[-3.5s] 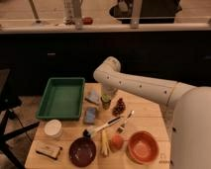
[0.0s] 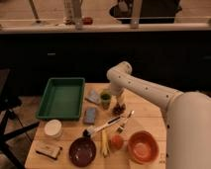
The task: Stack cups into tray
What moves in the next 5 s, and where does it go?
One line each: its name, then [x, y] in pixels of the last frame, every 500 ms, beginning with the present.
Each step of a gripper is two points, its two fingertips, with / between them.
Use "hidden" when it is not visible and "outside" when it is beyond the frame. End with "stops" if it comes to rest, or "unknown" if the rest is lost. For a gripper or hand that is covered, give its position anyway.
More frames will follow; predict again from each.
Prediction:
robot's right gripper: [119, 106]/[104, 94] [120, 106]/[105, 94] [120, 105]/[105, 93] [120, 102]/[105, 90] [119, 101]/[103, 89] [117, 102]/[100, 90] [118, 106]/[101, 93] [119, 108]/[104, 94] [119, 110]/[103, 96] [117, 111]/[102, 97] [117, 114]/[102, 99]

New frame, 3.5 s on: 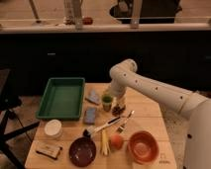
robot's right gripper: [119, 108]/[104, 94] [119, 110]/[103, 96] [117, 111]/[102, 97] [117, 114]/[102, 99] [117, 116]/[104, 100] [115, 115]/[106, 98] [113, 117]/[106, 99] [112, 116]/[106, 101] [110, 111]/[108, 107] [110, 109]/[110, 108] [110, 109]/[110, 108]

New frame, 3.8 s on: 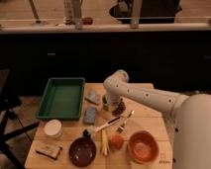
robot's right gripper: [110, 113]/[107, 105] [110, 109]/[110, 108] [110, 109]/[110, 108] [110, 109]/[110, 108] [112, 110]/[108, 101] [110, 107]/[108, 102] [111, 110]/[106, 98] [110, 112]/[103, 96] [112, 113]/[104, 97] [113, 114]/[105, 97] [111, 110]/[107, 102]

